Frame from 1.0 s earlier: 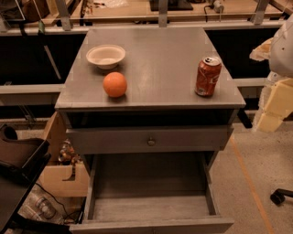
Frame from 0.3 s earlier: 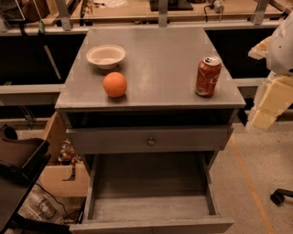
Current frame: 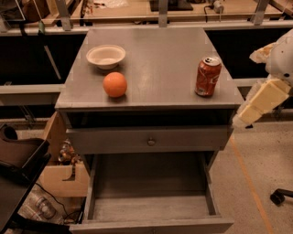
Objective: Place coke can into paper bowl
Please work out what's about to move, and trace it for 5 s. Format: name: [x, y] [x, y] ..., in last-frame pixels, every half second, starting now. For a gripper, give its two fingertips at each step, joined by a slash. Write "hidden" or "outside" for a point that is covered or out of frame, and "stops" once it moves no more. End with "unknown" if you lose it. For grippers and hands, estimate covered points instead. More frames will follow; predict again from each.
robot gripper: [236, 122]/[251, 57] [224, 104]/[251, 51] [215, 82]/[252, 41] [212, 80]/[248, 42] [210, 78]/[245, 44] [207, 77]/[240, 46] [204, 79]/[233, 50] [198, 78]/[218, 56] [196, 73]/[205, 61] stops

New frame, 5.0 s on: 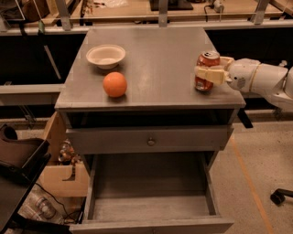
red coke can: [207, 71] [193, 47] [180, 23] [156, 17] [131, 11] [113, 11] [108, 20] [105, 29] [106, 37] [104, 44] [102, 46]
robot gripper: [195, 71]/[204, 60] [182, 47]/[190, 37] [168, 22]/[177, 13] [144, 16]/[152, 8] [120, 9]/[127, 3] [102, 9]/[109, 3] [97, 20]/[104, 11] [94, 30]/[101, 19] [96, 39]/[101, 27] [93, 46]/[99, 34] [91, 49]/[97, 37]

